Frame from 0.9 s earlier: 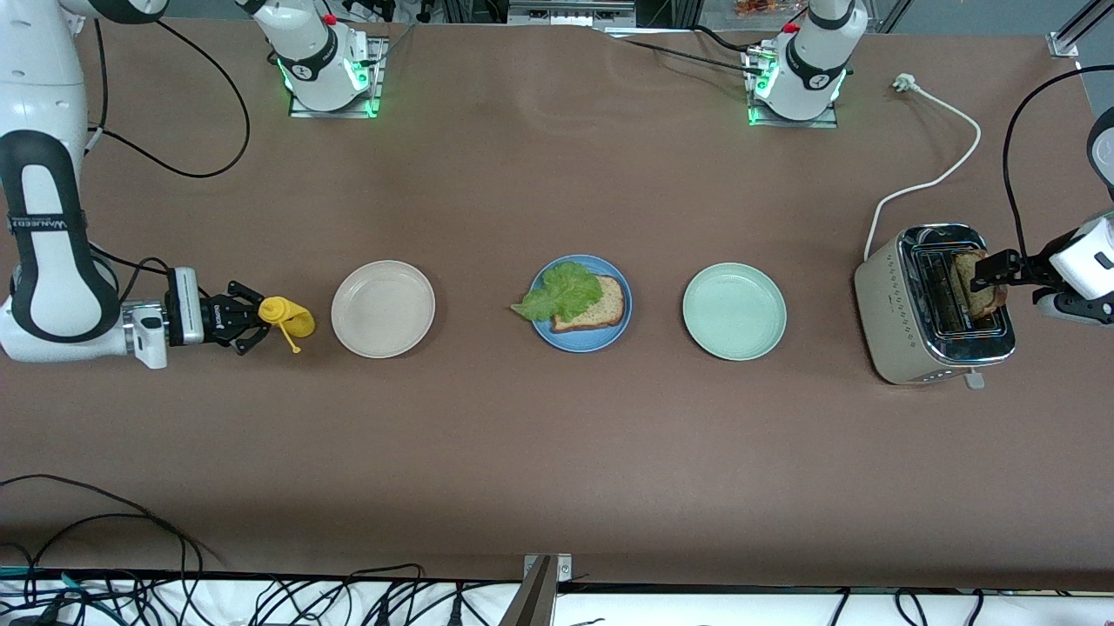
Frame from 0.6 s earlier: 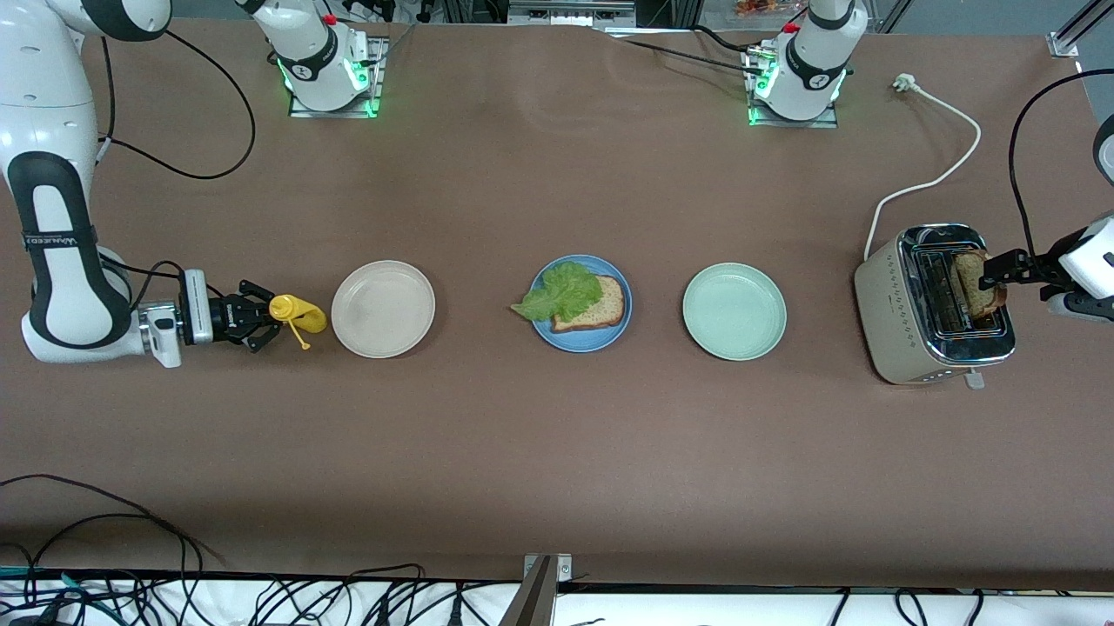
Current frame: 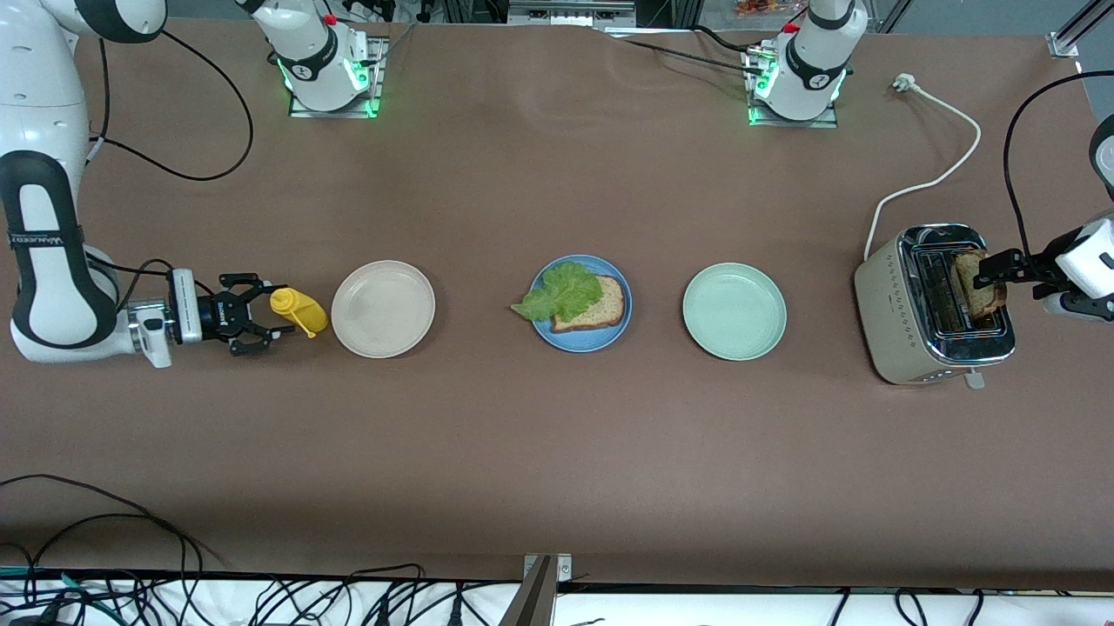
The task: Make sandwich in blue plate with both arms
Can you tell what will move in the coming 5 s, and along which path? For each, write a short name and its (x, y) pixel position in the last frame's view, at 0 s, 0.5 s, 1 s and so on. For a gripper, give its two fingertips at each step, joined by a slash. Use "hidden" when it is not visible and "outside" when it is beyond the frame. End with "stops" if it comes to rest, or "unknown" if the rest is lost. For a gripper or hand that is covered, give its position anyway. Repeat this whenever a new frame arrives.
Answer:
toasted bread slice: (970, 285) (970, 285) (971, 286) (980, 291) (995, 292) (1008, 290) (939, 287) (815, 284) (702, 285) (624, 293) (588, 296)
robot's left gripper: (977, 283)/(1032, 292) (980, 282)/(1010, 287) (988, 284)/(995, 285) (1002, 293)/(1008, 294) (1030, 298)/(1036, 299) (1043, 277)/(1050, 279) (964, 273)/(970, 276) (829, 273)/(834, 277) (714, 279)/(718, 282) (645, 292)/(648, 295) (600, 298)/(603, 300)
robot's right gripper: (293, 327)/(287, 289) (269, 333)/(261, 285) (236, 313)/(227, 268) (208, 292)/(215, 262) (192, 277)/(226, 256) (188, 268)/(241, 261) (182, 247)/(237, 243) (114, 211)/(176, 209) (102, 212)/(167, 210) (86, 213)/(153, 211) (70, 214)/(141, 215)

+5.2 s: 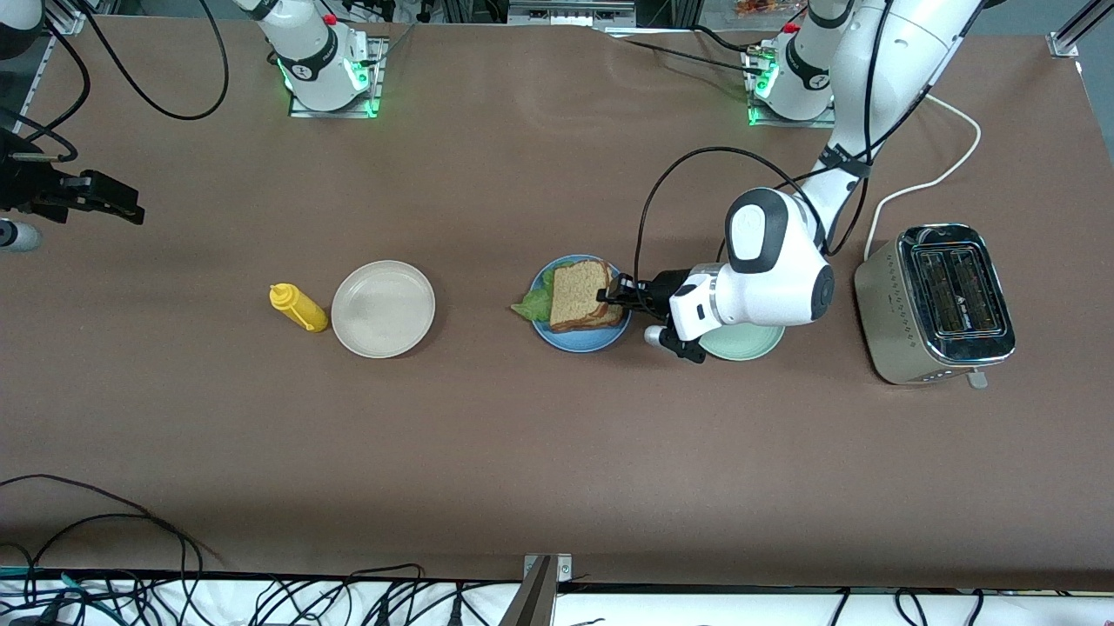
robot's left gripper: (598, 294)/(601, 296) (600, 289)/(603, 291) (597, 289)/(605, 292) (598, 290)/(628, 304) (628, 289)/(665, 311) (719, 267)/(764, 294) (824, 225)/(882, 251) (906, 200)/(975, 224) (922, 212)/(993, 236) stops
robot's right gripper: (67, 216)/(138, 218) (66, 218)/(137, 219) (66, 218)/(137, 219) (66, 218)/(137, 219) (66, 218)/(137, 219) (63, 221)/(134, 222) (58, 228)/(130, 230) (48, 227)/(119, 230) stops

